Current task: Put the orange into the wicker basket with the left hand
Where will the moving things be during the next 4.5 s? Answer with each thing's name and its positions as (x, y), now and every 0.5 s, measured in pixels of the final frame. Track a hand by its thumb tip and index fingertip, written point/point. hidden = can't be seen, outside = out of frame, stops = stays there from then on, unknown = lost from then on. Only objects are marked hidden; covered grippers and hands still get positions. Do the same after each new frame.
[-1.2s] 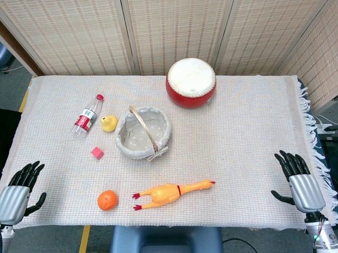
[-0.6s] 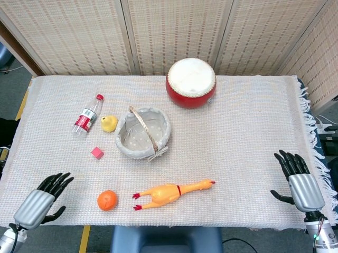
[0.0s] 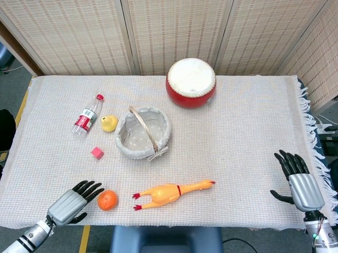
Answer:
orange: (107, 200) (107, 200) (109, 201) (109, 202) (109, 202) (114, 192) (130, 172) (147, 151) (145, 137) (143, 136)
left robot hand: (86, 213)/(104, 189) (93, 212)/(111, 189) (99, 216)/(117, 193) (105, 216)/(122, 195) (106, 212)/(121, 194) (112, 202)/(124, 185) (129, 183)/(140, 164) (144, 161)/(156, 144) (143, 147)/(153, 128) (126, 149)/(135, 125)

